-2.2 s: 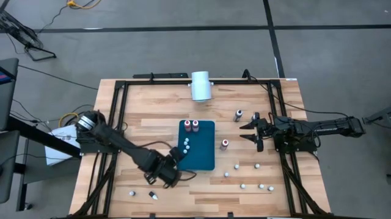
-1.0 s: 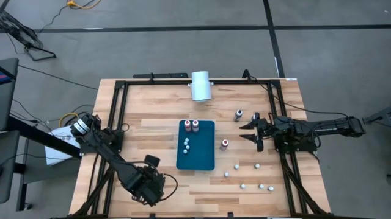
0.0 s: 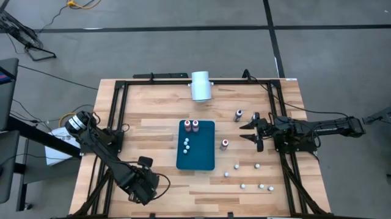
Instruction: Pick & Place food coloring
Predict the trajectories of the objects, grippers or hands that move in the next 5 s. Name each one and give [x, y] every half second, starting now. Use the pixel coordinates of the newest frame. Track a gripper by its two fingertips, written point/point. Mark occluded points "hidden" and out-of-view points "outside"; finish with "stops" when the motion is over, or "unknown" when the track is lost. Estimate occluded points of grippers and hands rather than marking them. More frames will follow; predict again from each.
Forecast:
robot's left gripper: [147, 177]/[146, 182] [150, 177]/[148, 184] [152, 179]/[150, 186] [152, 180]/[150, 185] [152, 181]/[151, 183] [159, 174]/[158, 176] [168, 170]/[167, 172] [177, 161]/[176, 164] [183, 153]/[182, 155] [187, 155]/[186, 157] [187, 154]/[186, 156]

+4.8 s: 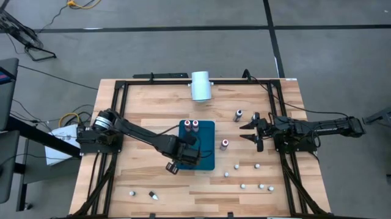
robot's left gripper: [186, 154]/[185, 156] [189, 153]/[188, 155] [190, 151]/[189, 153] [190, 152]/[189, 153] [189, 152]/[187, 155] [190, 151]/[187, 154] [192, 162]/[189, 165] [189, 170]/[185, 173] [184, 174]/[181, 177] [174, 180]/[171, 183] [162, 190]/[159, 193]

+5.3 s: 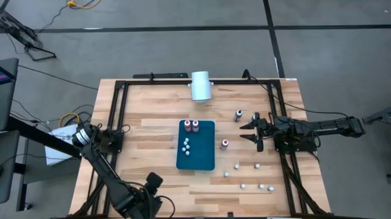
robot's left gripper: [155, 192]/[152, 196] [142, 192]/[140, 197] [132, 190]/[132, 195] [129, 189]/[128, 194] [131, 188]/[130, 193] [132, 189]/[131, 194] [132, 189]/[131, 194] [131, 190]/[130, 195] [131, 191]/[131, 194] [132, 192]/[132, 195] [138, 192]/[138, 195]

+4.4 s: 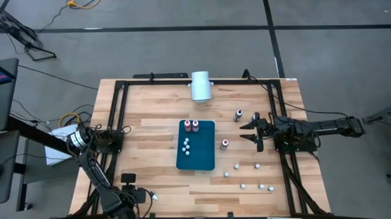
robot's left gripper: [131, 192]/[131, 195] [137, 192]/[136, 195] [143, 191]/[142, 193] [151, 186]/[151, 189] [159, 182]/[158, 184] [169, 178]/[168, 181] [175, 169]/[174, 172] [181, 156]/[179, 158] [182, 148]/[181, 151] [185, 152]/[184, 154] [183, 156]/[182, 158]

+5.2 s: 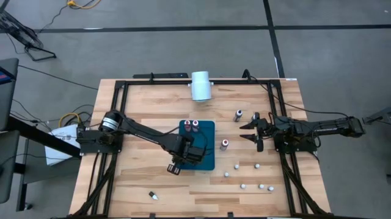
robot's left gripper: [183, 156]/[182, 158] [184, 154]/[183, 156] [183, 152]/[182, 154] [183, 152]/[182, 154] [184, 151]/[182, 156] [184, 152]/[182, 157] [190, 156]/[187, 160] [193, 160]/[189, 163] stops

